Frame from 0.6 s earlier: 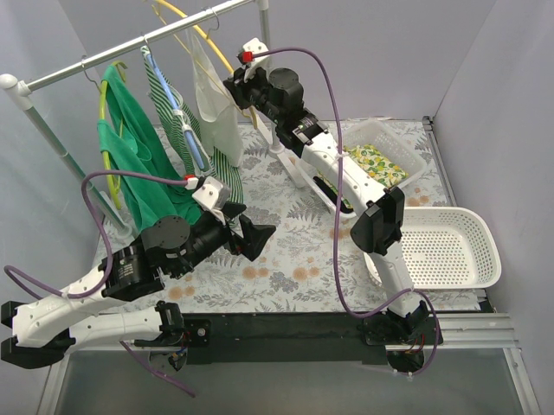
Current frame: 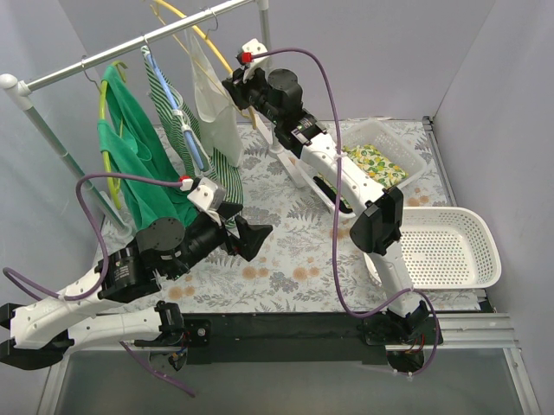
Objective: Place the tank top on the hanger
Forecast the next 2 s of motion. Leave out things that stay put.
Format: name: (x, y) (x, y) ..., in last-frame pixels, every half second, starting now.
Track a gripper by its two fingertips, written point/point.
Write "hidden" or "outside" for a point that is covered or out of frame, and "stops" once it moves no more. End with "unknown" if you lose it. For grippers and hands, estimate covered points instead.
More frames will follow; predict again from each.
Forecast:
yellow hanger: (205, 52) (203, 53) (212, 63) (222, 70) (222, 72)
white tank top: (216, 107) (216, 107) (224, 113) (232, 119) (232, 120)
robot's left gripper: (243, 206)/(273, 226) (243, 205)/(273, 225) (245, 204)/(276, 225) (251, 201)/(285, 219) (267, 216)/(301, 226)
robot's right gripper: (224, 81)/(226, 80) (223, 82)/(225, 80) (221, 71)/(236, 60) (242, 79)/(271, 60) (318, 177)/(345, 168)

